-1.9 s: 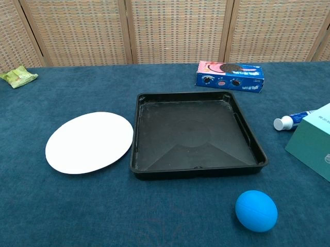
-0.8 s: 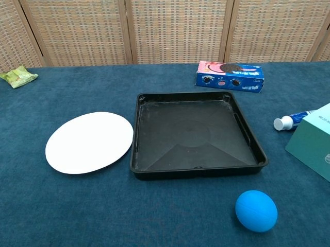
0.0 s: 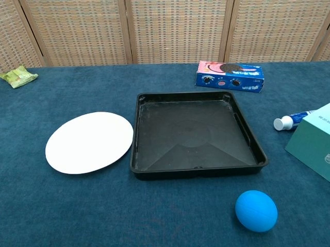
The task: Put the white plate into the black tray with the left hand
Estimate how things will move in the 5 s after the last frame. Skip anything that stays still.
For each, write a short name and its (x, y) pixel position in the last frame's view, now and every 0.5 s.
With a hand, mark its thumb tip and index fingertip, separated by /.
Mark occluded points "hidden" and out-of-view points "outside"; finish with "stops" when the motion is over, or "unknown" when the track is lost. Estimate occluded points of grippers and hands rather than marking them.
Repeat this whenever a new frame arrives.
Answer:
white plate: (89, 143) (89, 143) (89, 143) (89, 143) (89, 143) (89, 143) (89, 143) (91, 141) (92, 140) (93, 137) (92, 125)
left robot hand: outside (0, 135)/(11, 91) (21, 144)/(45, 103) (32, 158)/(60, 119) (38, 165)/(66, 128) (47, 169)/(72, 137) (55, 169)/(68, 151) (59, 165)/(68, 153) (61, 163)/(68, 154) (61, 149)/(65, 148) (58, 120)/(63, 123)

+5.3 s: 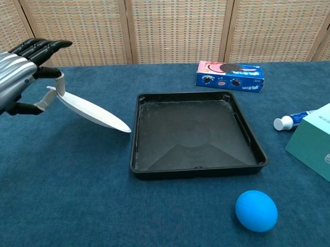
white plate: (90, 110) (89, 87) (111, 66) (129, 56) (139, 46) (158, 49) (181, 56) (195, 67) (206, 72) (206, 79) (197, 98)
left robot hand: (55, 91)/(61, 95) (68, 48)/(74, 51) (94, 23)/(99, 26) (117, 11)/(122, 13) (128, 0)/(133, 0) (150, 2)/(155, 3) (175, 11)/(180, 12) (192, 23)/(196, 25) (205, 29)/(209, 31) (200, 46)/(215, 30) (175, 83)/(213, 30)

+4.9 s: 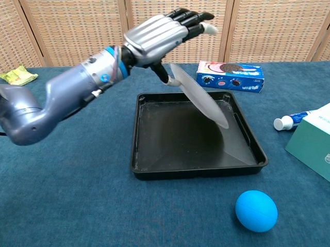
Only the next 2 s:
white plate: (199, 96) (189, 105) (189, 127) stops
left robot hand: (179, 83)/(217, 31) (159, 83)/(199, 26) (132, 92)/(174, 37) (91, 95)/(124, 31) (43, 107)/(68, 36)

